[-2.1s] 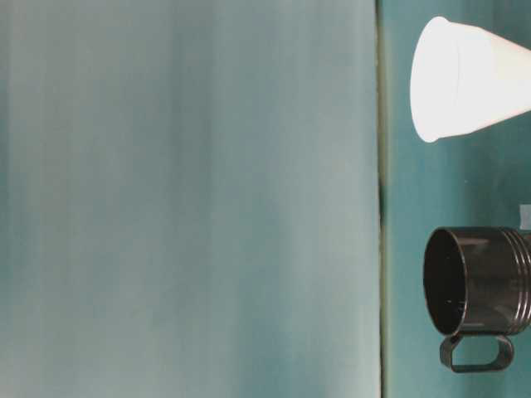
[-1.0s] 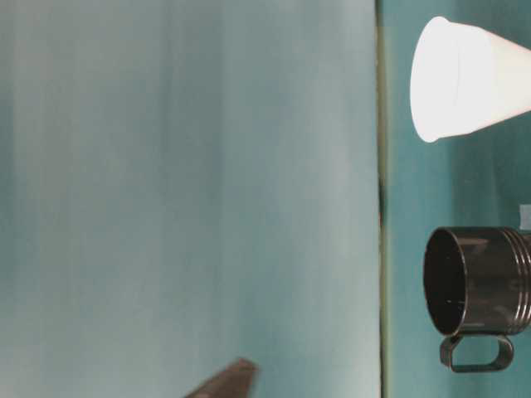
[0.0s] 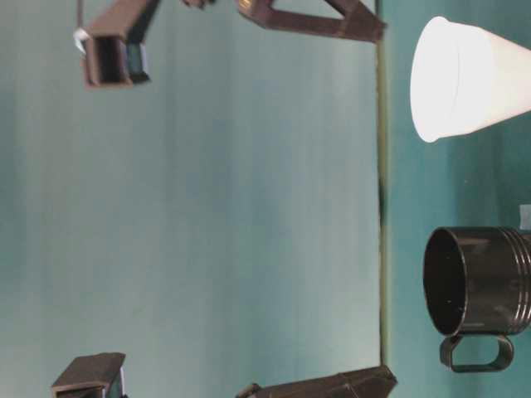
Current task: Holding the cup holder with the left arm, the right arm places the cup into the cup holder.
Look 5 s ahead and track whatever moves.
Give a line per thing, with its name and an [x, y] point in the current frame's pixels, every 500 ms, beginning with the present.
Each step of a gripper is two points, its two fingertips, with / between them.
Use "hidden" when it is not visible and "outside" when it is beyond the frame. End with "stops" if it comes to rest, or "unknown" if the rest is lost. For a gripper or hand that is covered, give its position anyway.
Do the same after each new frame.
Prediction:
robot's left gripper: [365, 365]/[366, 366] [372, 372]/[373, 374] [360, 359]/[374, 373] [405, 353]/[451, 386] [444, 346]/[496, 371] [451, 323]/[504, 341] [457, 325]/[510, 343] [462, 326]/[516, 344] [466, 327]/[511, 342] [479, 333]/[495, 338] [478, 332]/[494, 338]
robot's right gripper: [378, 42]/[378, 42] [393, 64]/[391, 63] [402, 76]/[380, 66] [415, 88]/[390, 74] [444, 83]/[413, 70] [458, 81]/[425, 68] [458, 84]/[426, 71] [467, 92]/[434, 77] [469, 91]/[436, 77] [458, 90]/[450, 86] [453, 93]/[450, 91]

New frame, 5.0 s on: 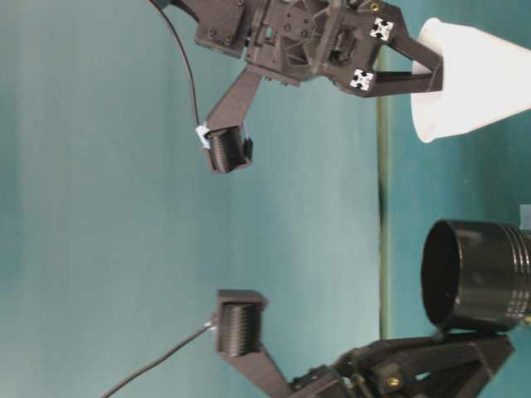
white paper cup: [470, 80] [445, 73] [407, 66] [319, 70] [244, 88] [267, 101] [290, 114] [309, 118] [325, 116] [340, 113] [348, 112]
black metal cup holder with handle: [481, 281] [460, 269] [437, 239] [412, 213] [397, 197] [391, 172] [386, 148] [386, 134] [391, 127] [395, 122] [400, 121]
robot's left gripper: [478, 332]/[494, 338] [451, 324]/[466, 330] [429, 293]/[442, 298] [410, 270]/[422, 274] [394, 255]/[405, 258] [388, 216]/[400, 216] [376, 196]/[387, 196] [382, 191]/[394, 191] [383, 184]/[394, 184] stops
robot's right gripper: [454, 93]/[450, 90] [423, 86]/[422, 85] [387, 76]/[387, 75] [312, 74]/[313, 73] [244, 91]/[245, 90] [220, 119]/[222, 118] [269, 127]/[270, 126] [303, 122]/[304, 121] [318, 121]/[318, 120] [326, 123]/[326, 122] [331, 132]/[330, 109]

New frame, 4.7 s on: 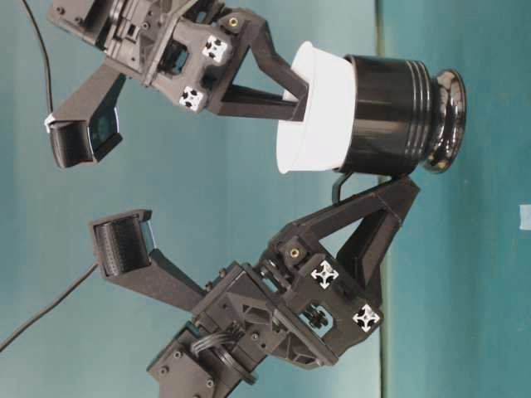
white paper cup: [342, 113] [352, 112] [360, 115] [368, 125] [390, 141] [412, 147] [435, 153] [442, 161] [444, 164] [447, 176] [447, 176]
black metal cup holder with handle: [397, 121] [401, 122] [406, 125] [416, 135] [442, 154] [463, 161] [485, 168] [491, 169] [492, 171] [494, 178] [494, 178]
robot's left gripper: [384, 184]/[397, 183] [384, 183]/[396, 183] [388, 186]/[400, 185] [396, 196]/[409, 196] [429, 223]/[444, 225] [467, 225]/[484, 227] [468, 230]/[484, 232] [479, 234]/[496, 236] [472, 232]/[511, 236] [467, 233]/[521, 239] [465, 235]/[525, 242]
robot's right gripper: [327, 123]/[327, 119] [331, 133]/[330, 107] [319, 142]/[320, 115] [288, 148]/[295, 121] [271, 136]/[281, 110] [279, 130]/[287, 105] [280, 132]/[289, 107] [278, 136]/[287, 111] [282, 137]/[291, 111] [288, 137]/[296, 111] [288, 138]/[296, 112]

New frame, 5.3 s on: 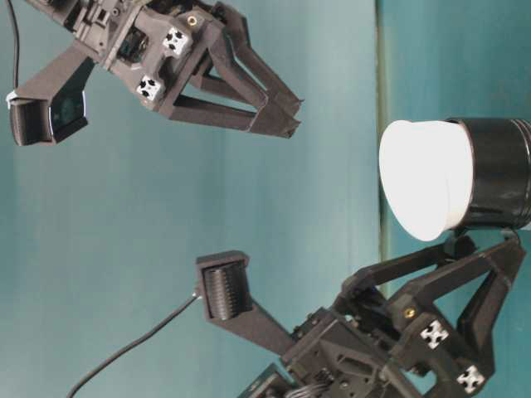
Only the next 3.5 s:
robot's left gripper: [455, 239]/[512, 247] [428, 242]/[480, 251] [421, 255]/[472, 267] stops

